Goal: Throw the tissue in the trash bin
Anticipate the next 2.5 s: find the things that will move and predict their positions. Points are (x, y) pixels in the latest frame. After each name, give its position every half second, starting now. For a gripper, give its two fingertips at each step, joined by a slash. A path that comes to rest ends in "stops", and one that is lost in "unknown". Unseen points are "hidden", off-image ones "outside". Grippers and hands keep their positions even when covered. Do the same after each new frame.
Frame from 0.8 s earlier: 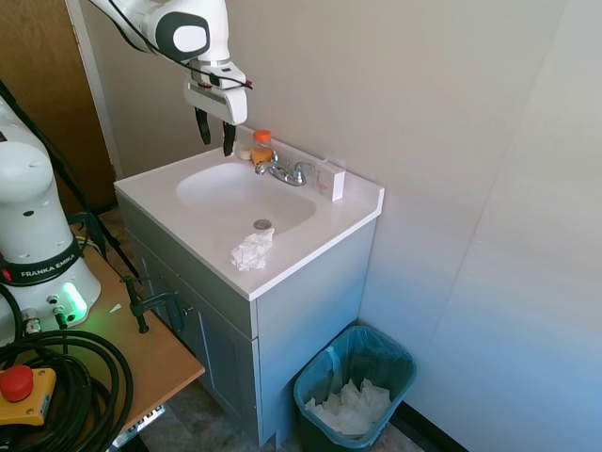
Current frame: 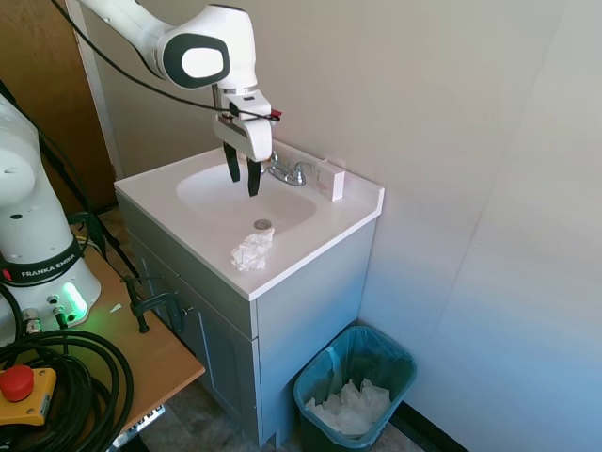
crumpled white tissue: (252, 250) (252, 250) (251, 250) (250, 250) (257, 247) (293, 210)
robot gripper with black fingers: (236, 182)/(253, 196) (237, 225)/(254, 244) (241, 240)/(256, 259) (247, 241)/(257, 257) (254, 240)/(259, 248) (290, 202)/(293, 207)

